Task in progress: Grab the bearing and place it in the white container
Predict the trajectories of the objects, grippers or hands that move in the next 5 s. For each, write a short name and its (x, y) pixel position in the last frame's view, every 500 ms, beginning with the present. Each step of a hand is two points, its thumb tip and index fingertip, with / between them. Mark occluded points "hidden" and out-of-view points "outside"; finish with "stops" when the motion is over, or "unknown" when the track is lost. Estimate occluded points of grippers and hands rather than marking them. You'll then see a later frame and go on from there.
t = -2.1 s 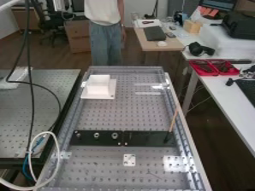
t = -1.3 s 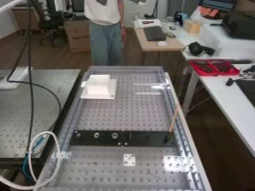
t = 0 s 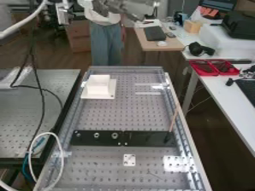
five-fingered robot hand: outside outside outside (121, 73)/(143, 73) (118, 101)/(136, 112) (119, 121)/(134, 137) (121, 126)/(135, 143) (122, 127)/(136, 144) (122, 128)/(135, 144) (122, 128)/(134, 143) (122, 128)/(131, 141)
human hand in black glove on the left: outside outside outside (107, 5)/(114, 3) (107, 15)/(115, 12) (107, 22)/(116, 19) (108, 25)/(117, 22) (108, 26)/(118, 22) (108, 26)/(118, 22) stops

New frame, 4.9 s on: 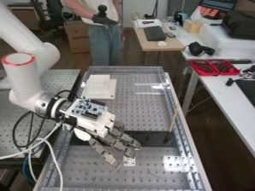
five-fingered robot hand: (122, 128)/(131, 141) (122, 128)/(130, 141) (123, 128)/(132, 138) (122, 129)/(129, 138) (121, 131)/(126, 138) (121, 131)/(124, 138) (120, 132)/(123, 138) (120, 132)/(122, 138) stops
human hand in black glove on the left: (108, 27)/(117, 24) (108, 27)/(117, 24) (108, 27)/(116, 24) (108, 27)/(115, 25) (108, 28)/(114, 26) (108, 28)/(112, 27) stops

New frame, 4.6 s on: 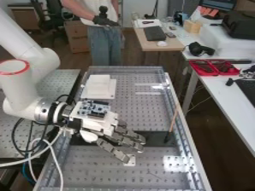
five-fingered robot hand: (119, 132)/(120, 137) (119, 132)/(120, 137) (119, 131)/(121, 136) (121, 123)/(123, 128) (119, 102)/(123, 107) (110, 86)/(114, 90) (102, 74)/(106, 76) (98, 74)/(102, 76) (98, 76)/(104, 78) (101, 72)/(116, 75) (107, 37)/(131, 38)
human hand in black glove on the left: (108, 29)/(110, 28) (108, 29)/(110, 28) (108, 28)/(111, 27) (108, 22)/(112, 22) (106, 13)/(109, 12) (101, 10)/(104, 10) (97, 10)/(100, 9) (96, 13)/(100, 12) (95, 15)/(103, 13) outside outside
bare human hand on the right: (121, 37)/(122, 42) (121, 37)/(122, 42) (121, 37)/(122, 42) (121, 37)/(122, 42) (120, 37)/(121, 42) (116, 36)/(118, 41) (112, 34)/(114, 39) (107, 32)/(109, 37) (109, 31)/(111, 36) (126, 26)/(131, 31) (147, 35)/(155, 35)

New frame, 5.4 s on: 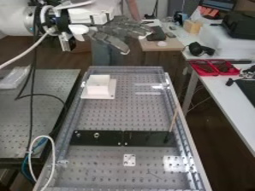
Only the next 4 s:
five-fingered robot hand: (123, 26)/(150, 27) (134, 27)/(161, 30) (133, 28)/(161, 31) (133, 26)/(159, 29) (129, 22)/(155, 25) (129, 21)/(154, 24) (131, 17)/(157, 20) (129, 12)/(154, 15) (127, 9)/(153, 12)

